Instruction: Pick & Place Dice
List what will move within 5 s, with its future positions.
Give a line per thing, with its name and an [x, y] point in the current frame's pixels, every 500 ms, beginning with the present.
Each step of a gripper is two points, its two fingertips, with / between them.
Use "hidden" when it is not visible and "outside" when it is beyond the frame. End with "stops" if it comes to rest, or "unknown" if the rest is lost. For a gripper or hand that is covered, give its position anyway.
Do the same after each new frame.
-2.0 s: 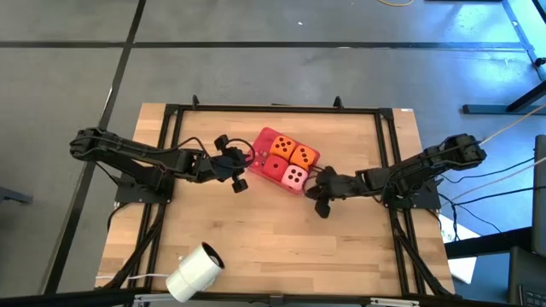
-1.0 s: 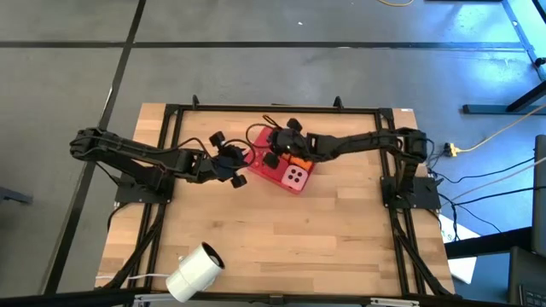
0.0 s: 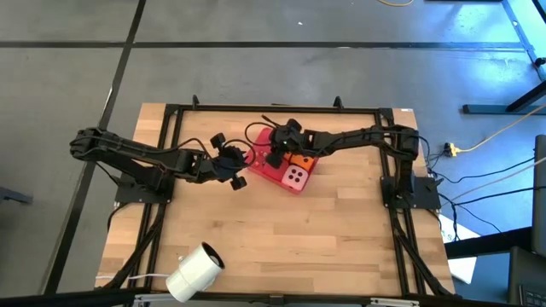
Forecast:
robot's left gripper: [247, 150]/[249, 153] [246, 151]/[248, 154] [247, 151]/[248, 154] [246, 151]/[248, 154] [238, 147]/[240, 150] [219, 152]/[220, 156] [217, 156]/[218, 160] [198, 143]/[198, 147] [191, 146]/[192, 149] [205, 161]/[206, 165] [209, 165]/[210, 169]
robot's right gripper: [270, 144]/[274, 137] [273, 143]/[277, 136] [272, 142]/[276, 135] [275, 138]/[278, 130] [306, 121]/[306, 120] [330, 148]/[330, 148] [348, 169]/[348, 169] [359, 166]/[359, 166] [351, 172]/[351, 171] [344, 176]/[344, 176] [341, 179]/[341, 178]

